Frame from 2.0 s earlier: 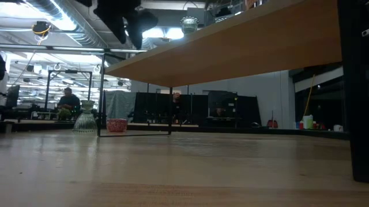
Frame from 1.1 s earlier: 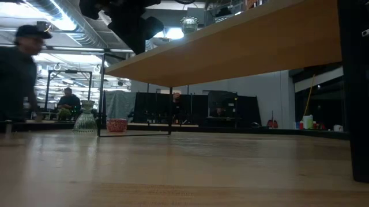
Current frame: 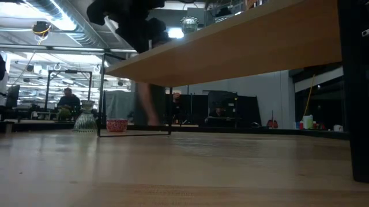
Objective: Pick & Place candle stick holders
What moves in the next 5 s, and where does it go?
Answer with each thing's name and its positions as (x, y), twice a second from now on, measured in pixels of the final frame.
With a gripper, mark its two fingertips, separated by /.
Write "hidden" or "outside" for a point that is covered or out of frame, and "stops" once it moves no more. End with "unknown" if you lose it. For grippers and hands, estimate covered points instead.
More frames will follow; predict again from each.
black robot gripper: (143, 56)/(146, 58) (142, 59)/(146, 60) (144, 45)/(147, 46) (134, 46)/(137, 47) (123, 50)/(125, 50) (107, 62)/(110, 62) (98, 70)/(101, 70) (94, 75)/(99, 74) (90, 81)/(98, 80) (88, 93)/(97, 92) (86, 102)/(95, 103)

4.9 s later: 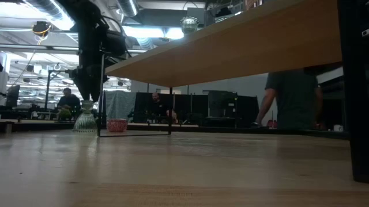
green ribbed glass candlestick holder: (85, 118) (85, 118) (85, 118) (85, 118) (80, 116) (82, 103) (92, 83) (105, 59) (112, 37) (119, 20) (133, 12)
black robot gripper: (86, 102)/(95, 102) (84, 105)/(93, 106) (82, 108)/(91, 109) (83, 108)/(91, 109) (78, 106)/(86, 107) (81, 93)/(88, 94) (91, 72)/(96, 73) (102, 47)/(106, 47) (112, 23)/(111, 22) (122, 6)/(115, 5) outside

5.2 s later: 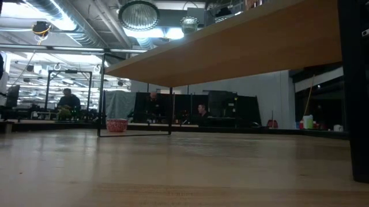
green ribbed glass candlestick holder: (139, 11) (146, 25) (150, 30) (160, 25) (166, 20) (171, 20) (174, 21) (181, 20) (184, 21) stops
black robot gripper: outside (155, 8)/(144, 10) (155, 8)/(145, 10) (163, 3)/(152, 5) (168, 0)/(157, 1) (173, 0)/(161, 0) (176, 0)/(164, 1) (183, 0)/(170, 1) (187, 3)/(173, 3) (191, 6)/(174, 5) (195, 9)/(174, 6)

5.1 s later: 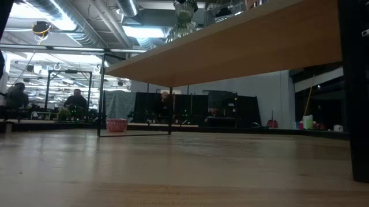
green ribbed glass candlestick holder: (184, 24) (184, 24) (184, 24) (184, 24) (184, 24) (185, 23) (190, 23) (195, 23) (199, 23) stops
black robot gripper: (196, 10)/(174, 7) (198, 3)/(171, 0) outside outside outside (170, 11)/(166, 11) (180, 14)/(175, 15) (185, 13)/(175, 12) (187, 13)/(176, 13) (182, 21)/(174, 22) (177, 30)/(173, 30)

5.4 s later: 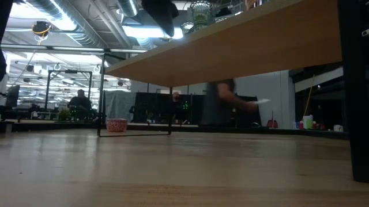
black robot gripper: (174, 36)/(171, 37) (177, 38)/(175, 39) (183, 36)/(180, 37) (179, 31)/(176, 32) (167, 33)/(164, 34) (144, 51)/(142, 52) (123, 68)/(120, 68) (118, 81)/(115, 81) (114, 89)/(109, 89) (120, 95)/(112, 97) (126, 98)/(114, 101)

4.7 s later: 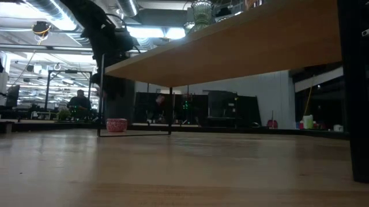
red patterned candle holder: (116, 125) (116, 125) (116, 125) (116, 125) (116, 125) (116, 125) (116, 125) (115, 125) (114, 123) (116, 110) (120, 90)
black robot gripper: (123, 97)/(112, 100) (126, 102)/(111, 105) (126, 109)/(107, 112) (127, 111)/(106, 114) (129, 121)/(106, 123) (128, 126)/(105, 126) (126, 126)/(105, 126) (125, 126)/(105, 126) (124, 125)/(104, 124) (125, 112)/(106, 110) (129, 93)/(110, 88)

